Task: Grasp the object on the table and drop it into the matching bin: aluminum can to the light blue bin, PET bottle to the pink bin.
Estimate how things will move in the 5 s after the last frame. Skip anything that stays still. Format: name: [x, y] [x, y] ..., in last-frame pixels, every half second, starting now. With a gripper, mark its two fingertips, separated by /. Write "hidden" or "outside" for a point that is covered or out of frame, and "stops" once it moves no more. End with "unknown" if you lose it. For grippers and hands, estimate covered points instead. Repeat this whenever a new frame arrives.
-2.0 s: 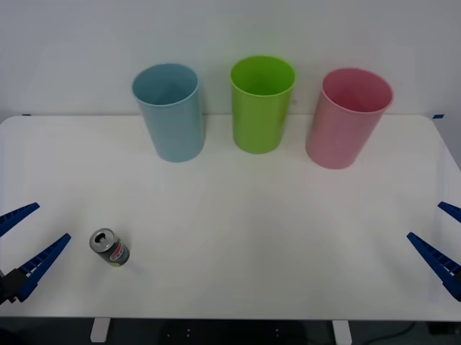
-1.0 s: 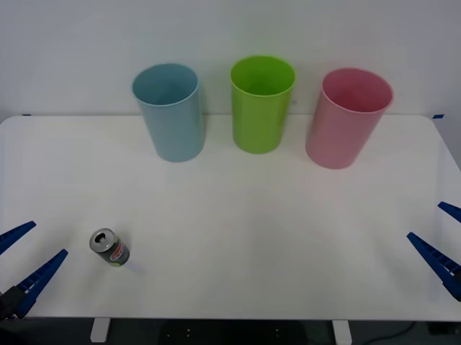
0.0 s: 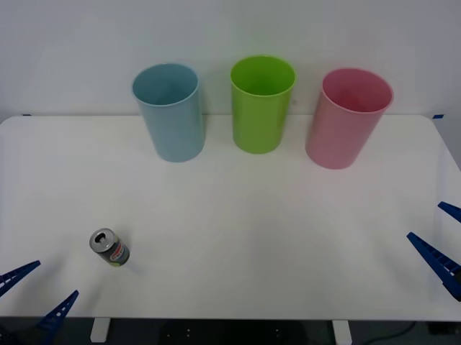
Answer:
black Pepsi aluminum can: [109, 247] [109, 247] [109, 247] [109, 247] [109, 247] [109, 247] [109, 246] [106, 244] [84, 240] [37, 225] [35, 188]
robot's left gripper: [73, 291]/[37, 264] [89, 287]/[54, 264] [107, 273]/[72, 254] [122, 262]/[90, 243] [133, 253]/[101, 234] [138, 246]/[106, 228] [126, 239]/[117, 235] [117, 237]/[115, 236] [95, 231]/[93, 230] [49, 214]/[47, 214] [48, 177]/[46, 177]

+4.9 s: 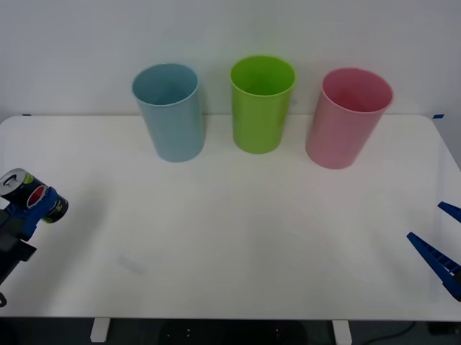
black Pepsi aluminum can: [33, 196] [43, 143] [70, 96] [103, 67] [133, 49] [149, 44] [154, 45] hidden hidden hidden hidden
robot's left gripper: [47, 183]/[45, 183] [58, 132]/[56, 132] [84, 87]/[81, 86] [115, 59]/[113, 58] [144, 42]/[142, 42] [159, 40]/[157, 39] [164, 41]/[160, 41] [179, 42]/[148, 38] [174, 45]/[140, 41] [138, 69]/[106, 63] [89, 106]/[56, 96]

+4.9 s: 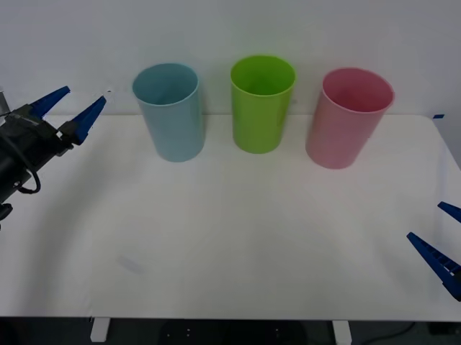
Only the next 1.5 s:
robot's left gripper: [102, 96]/[69, 87] [58, 140]/[24, 125] [34, 182]/[1, 161] [19, 214]/outside

